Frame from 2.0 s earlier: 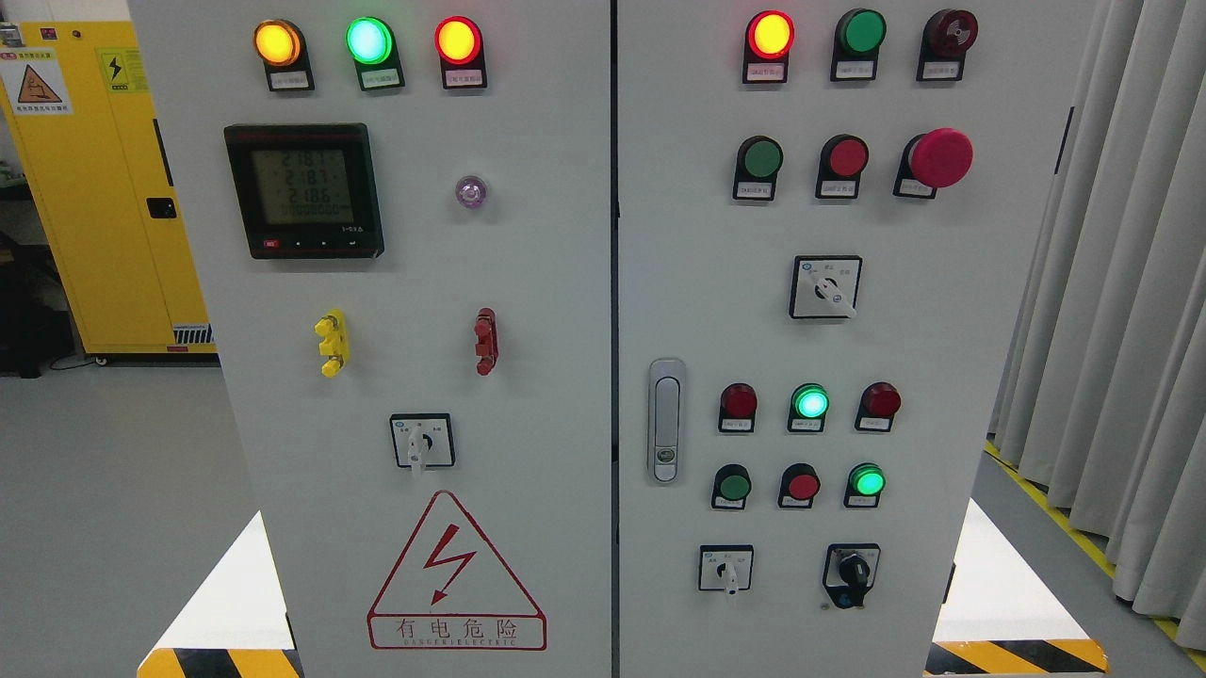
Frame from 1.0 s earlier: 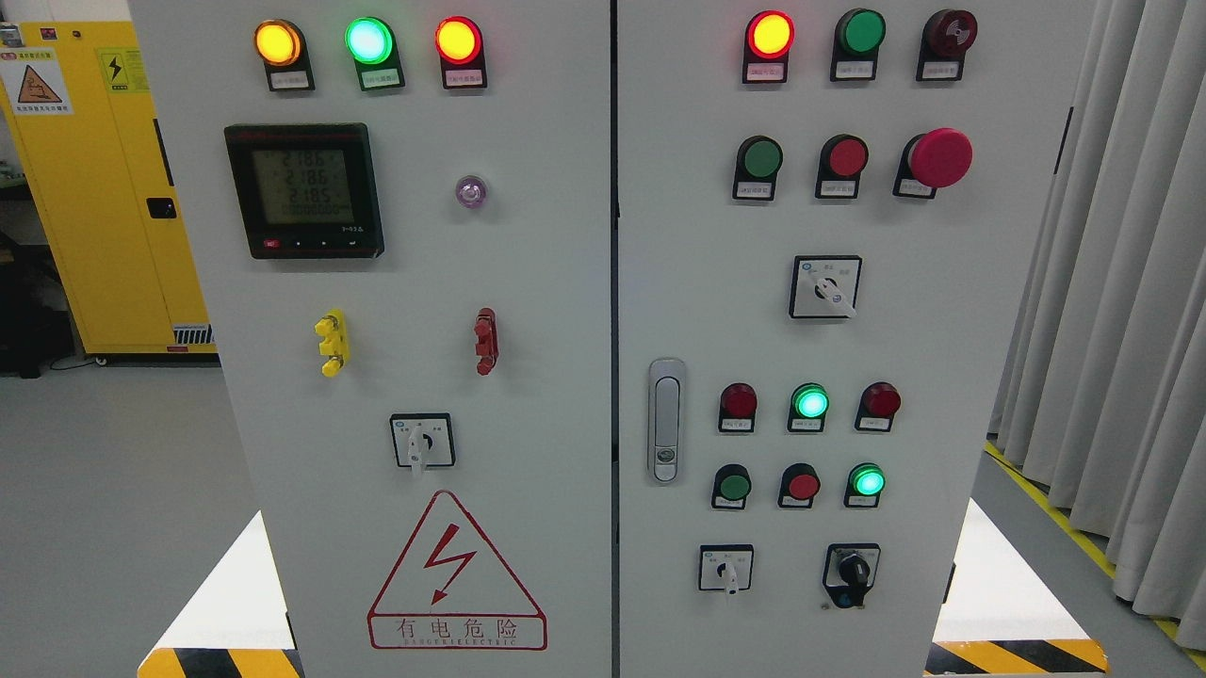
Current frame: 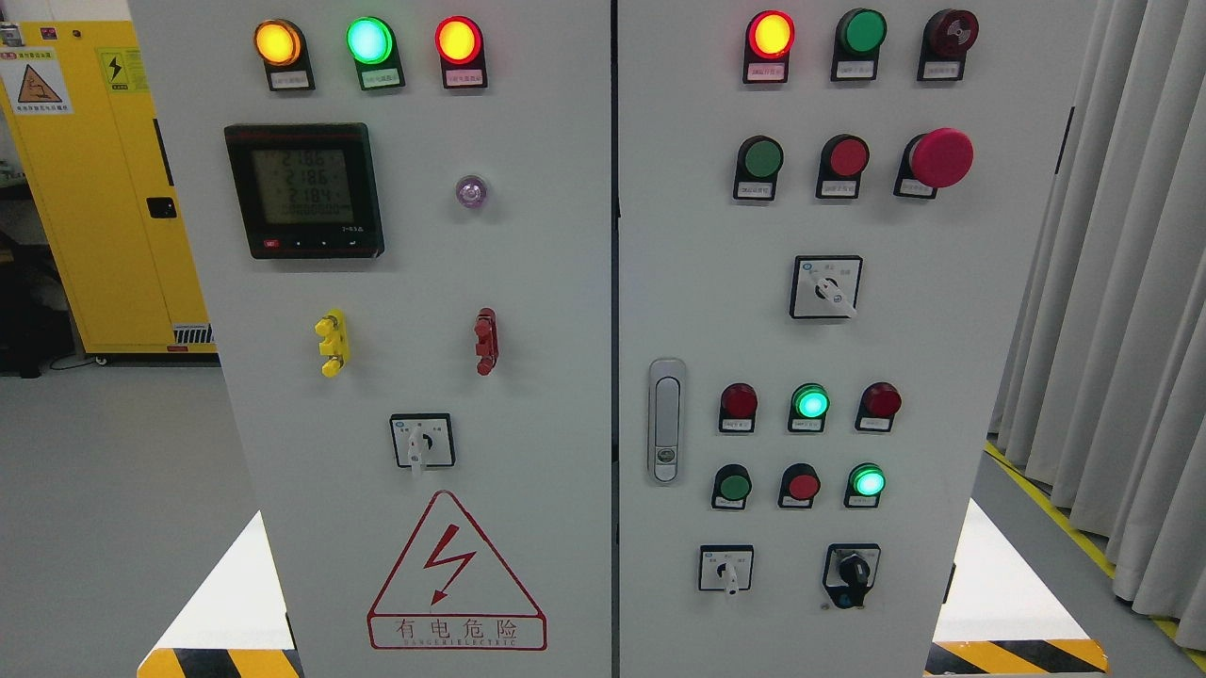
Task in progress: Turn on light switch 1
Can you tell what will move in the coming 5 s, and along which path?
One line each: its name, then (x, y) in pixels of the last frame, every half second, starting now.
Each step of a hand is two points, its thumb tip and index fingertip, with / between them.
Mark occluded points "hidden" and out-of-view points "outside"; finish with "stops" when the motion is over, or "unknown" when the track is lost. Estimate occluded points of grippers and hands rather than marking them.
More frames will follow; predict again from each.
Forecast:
grey robot hand: outside outside outside outside outside (416, 597)/(390, 603) (424, 580)/(397, 588) (431, 543)/(401, 556) (424, 513)/(394, 526) (422, 496)/(392, 511) (416, 483)/(386, 500)

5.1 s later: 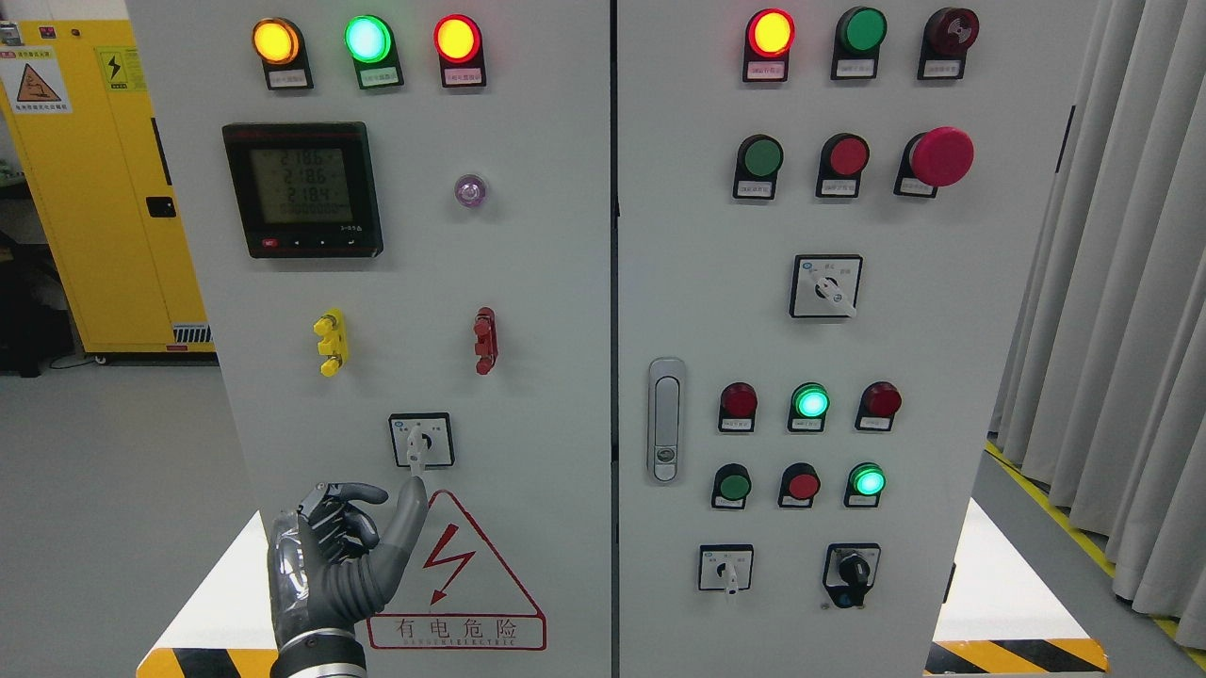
grey robot hand: (415, 480)/(384, 497) (415, 467)/(383, 485) (416, 461)/(384, 480) (421, 457)/(390, 478) (423, 454)/(392, 475) (425, 452)/(393, 475) (428, 450)/(397, 473) (430, 448)/(400, 471) stops

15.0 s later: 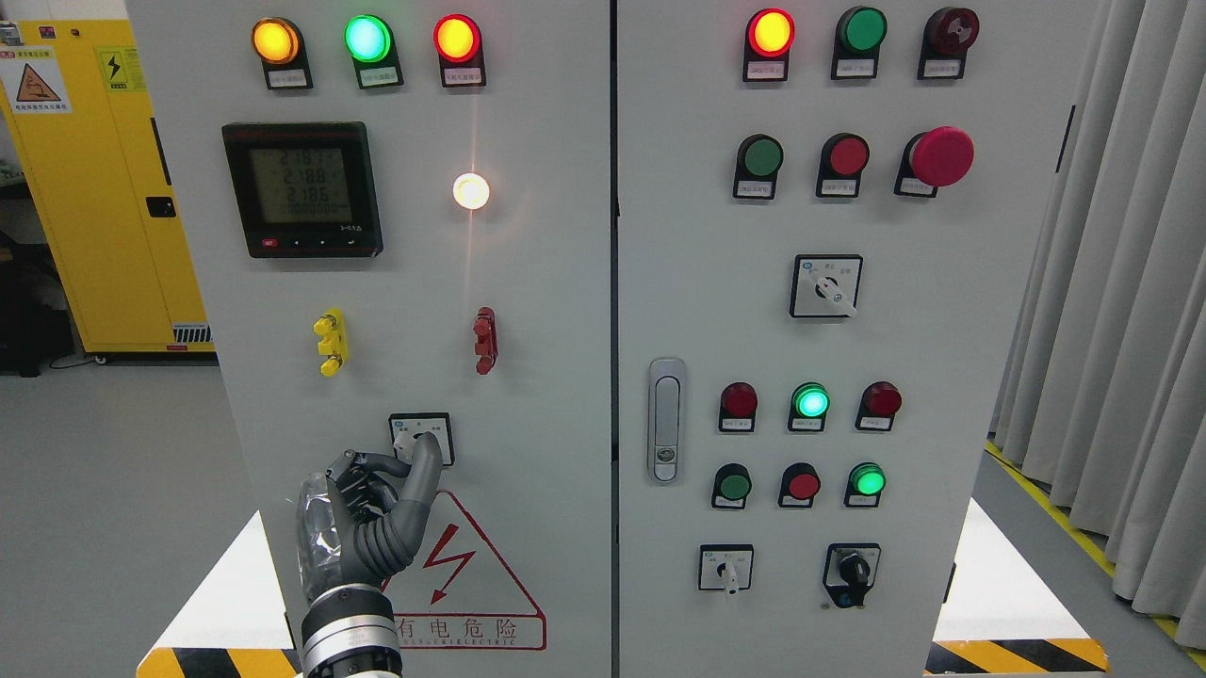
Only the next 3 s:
grey robot hand: (426, 435)/(409, 471) (424, 450)/(403, 488) (403, 520)/(383, 557) outside outside outside outside

